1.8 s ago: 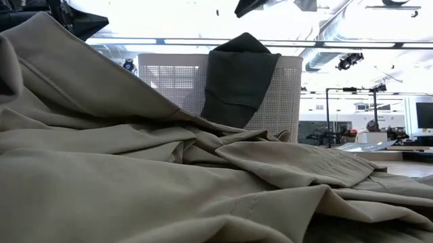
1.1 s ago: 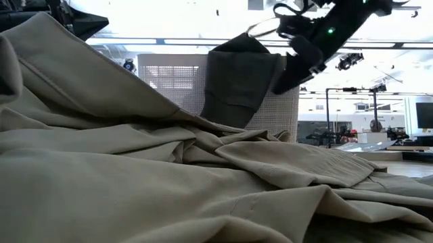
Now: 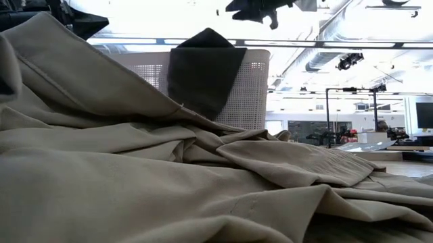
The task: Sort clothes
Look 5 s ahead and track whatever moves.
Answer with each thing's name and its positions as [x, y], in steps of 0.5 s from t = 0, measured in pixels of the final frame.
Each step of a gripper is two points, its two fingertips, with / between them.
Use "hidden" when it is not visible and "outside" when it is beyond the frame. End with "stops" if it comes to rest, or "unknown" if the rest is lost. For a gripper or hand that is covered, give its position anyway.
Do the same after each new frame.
white perforated laundry basket: [185, 105] [185, 105] [183, 105] [184, 105] [184, 105] [208, 103] stops
dark gray garment: [204, 77] [205, 77] [206, 79] [212, 79] [212, 79] [231, 78] stops
robot's right gripper: [226, 17]/[232, 24] [235, 72]/[234, 75] [245, 98]/[249, 97] [250, 29]/[250, 33] [252, 75]/[251, 77] [267, 66]/[267, 66] [268, 77]/[267, 77] [260, 57]/[260, 58] [260, 17]/[255, 22] [263, 111]/[267, 111] [254, 109]/[257, 112]

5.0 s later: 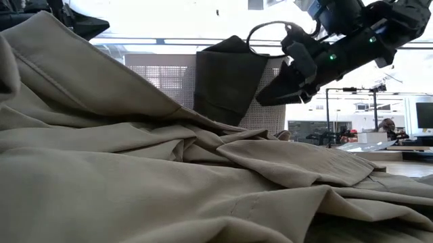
white perforated laundry basket: [206, 106] [199, 106] [176, 105] [174, 105] [179, 105] [186, 105] [192, 105] [196, 106] [198, 106] stops
dark gray garment: [229, 81] [221, 81] [196, 79] [195, 78] [201, 79] [207, 79] [210, 76] [210, 69] [219, 70] [221, 93] [222, 101]
robot's left gripper: [110, 25]/[110, 25] [110, 25]/[110, 24] [111, 28]/[111, 28] [112, 35]/[112, 35] [113, 61]/[113, 61] [117, 65]/[117, 65] [127, 62]/[127, 62] [130, 64]/[130, 64] [130, 64]/[130, 64] [131, 62]/[131, 62] [137, 32]/[137, 32]
robot's right gripper: [254, 109]/[257, 112] [235, 123]/[241, 126] [212, 99]/[216, 103] [230, 88]/[235, 85] [259, 107]/[265, 101] [252, 84]/[251, 80] [238, 115]/[228, 101] [225, 115]/[222, 109] [205, 34]/[205, 34] [230, 61]/[231, 60] [228, 17]/[232, 16]

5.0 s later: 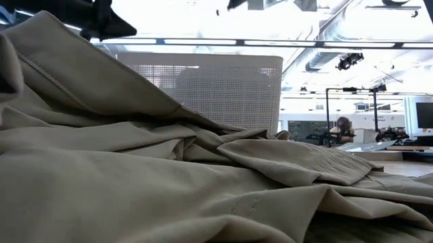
khaki garment: [173, 162] [173, 162] [173, 162] [173, 162] [173, 164] [221, 150] hidden hidden [220, 91] hidden hidden
pink woven cloth: hidden hidden hidden hidden hidden [122, 144] [126, 146] [129, 147] stops
robot's left gripper: [137, 32]/[137, 32] [135, 3]/[135, 3] outside outside outside outside outside outside stops
robot's right gripper: [228, 17]/[232, 16] outside outside outside [159, 138]/[163, 136] [218, 188]/[218, 188] outside outside [203, 97]/[203, 97] [201, 132]/[202, 132] [206, 69]/[209, 73]

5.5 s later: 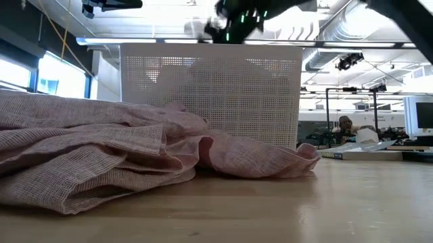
white perforated laundry basket: [211, 102] [216, 101] [222, 101] stops
pink woven cloth: [130, 151] [131, 153] [131, 154] [132, 156] [132, 156] [141, 108] [153, 46] [167, 11] [187, 17] [206, 22] [222, 32]
robot's right gripper: [198, 77]/[202, 78] [213, 138]/[214, 137] [203, 33]/[203, 35] [150, 11]/[149, 13] [117, 97]/[122, 99] [158, 198]/[157, 195] outside outside [227, 23]/[227, 23] outside [236, 99]/[236, 99]

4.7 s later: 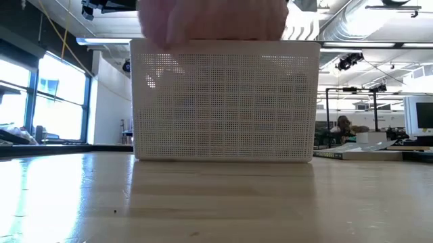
white perforated laundry basket: [225, 101] [225, 101] [225, 101] [225, 101] [225, 101] [225, 102] [225, 102] [225, 101] [231, 100] [242, 98] [244, 97]
pink woven cloth: [214, 24] [227, 37] [225, 46] [225, 46] [219, 41] [218, 58] [219, 62] [218, 55] [225, 53] [236, 48] [238, 47]
robot's right gripper: [229, 28]/[230, 28] [238, 118]/[238, 118] [238, 50]/[241, 53] outside [224, 37]/[225, 35] [225, 89]/[229, 91] [226, 96]/[228, 97] [205, 24]/[209, 27] [199, 113]/[201, 114] [201, 62]/[202, 67] [272, 0]/[271, 7]

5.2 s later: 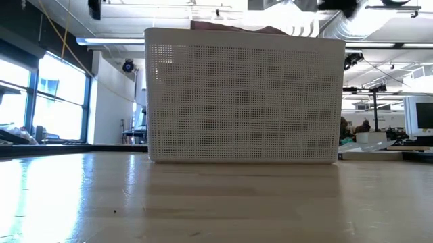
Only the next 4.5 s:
white perforated laundry basket: [244, 97] [244, 97] [229, 103] [227, 105] stops
pink woven cloth: [238, 47] [238, 47] [227, 58] [225, 59] [225, 59] [225, 62] stops
robot's left gripper: outside outside [150, 69]/[150, 69] [137, 35]/[137, 35] [144, 76]/[144, 76] [162, 89]/[162, 89] [157, 51]/[157, 51] [122, 44]/[122, 44] [116, 60]/[116, 60] [114, 62]/[114, 62]
robot's right gripper: [314, 13]/[311, 21] [339, 68]/[330, 77] [305, 100]/[304, 103] [339, 45]/[331, 54] [320, 78]/[316, 83] [297, 90]/[296, 94] [320, 73]/[316, 79] [340, 37]/[339, 39] [335, 54]/[335, 55] [344, 61]/[344, 61]

